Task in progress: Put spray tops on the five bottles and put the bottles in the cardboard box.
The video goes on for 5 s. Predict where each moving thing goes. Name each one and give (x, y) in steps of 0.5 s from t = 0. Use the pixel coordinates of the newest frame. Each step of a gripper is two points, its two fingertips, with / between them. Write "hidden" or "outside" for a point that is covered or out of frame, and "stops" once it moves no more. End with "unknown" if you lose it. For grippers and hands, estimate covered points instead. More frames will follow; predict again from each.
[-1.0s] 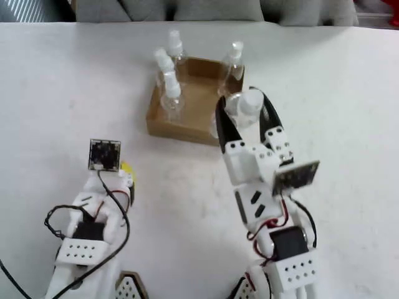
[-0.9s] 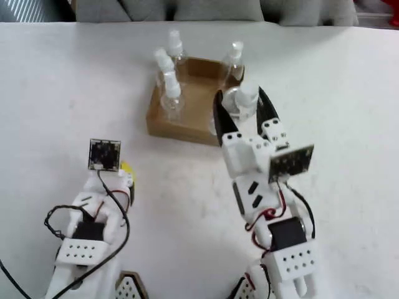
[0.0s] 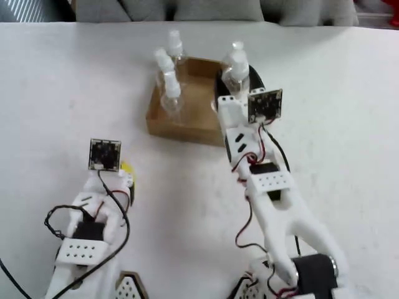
clear spray bottle: (231, 85) (226, 86) (229, 92) (228, 95) (228, 97) stops
right gripper: (219, 70)/(249, 65) (213, 75)/(239, 70) (218, 75)/(243, 71) (217, 78)/(242, 75) (216, 82)/(241, 78) (216, 82)/(241, 78) (218, 81)/(244, 77) (217, 80)/(247, 77) (216, 79)/(250, 78) (217, 71)/(253, 71) (222, 51)/(260, 52)

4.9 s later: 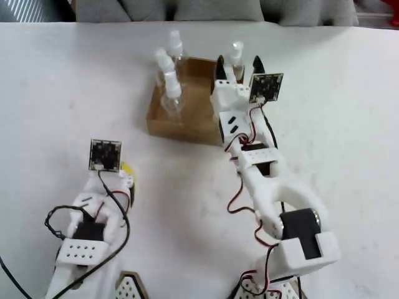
left gripper: (118, 163)/(122, 162) (118, 163)/(122, 162) (118, 163)/(122, 162) (112, 153)/(116, 153) (104, 141)/(108, 141) (99, 133)/(103, 135) (103, 147)/(108, 148) (107, 161)/(112, 161) (109, 175)/(113, 176) (110, 190)/(115, 190) (111, 199)/(116, 199)
right gripper: (221, 55)/(257, 56) (229, 34)/(269, 35) (264, 35)/(280, 37) (278, 66)/(287, 67) (286, 103)/(294, 104) (289, 137)/(296, 137) (272, 158)/(278, 158) (258, 177)/(263, 178) (257, 188)/(262, 188) (256, 198)/(261, 199) (255, 204)/(261, 205)

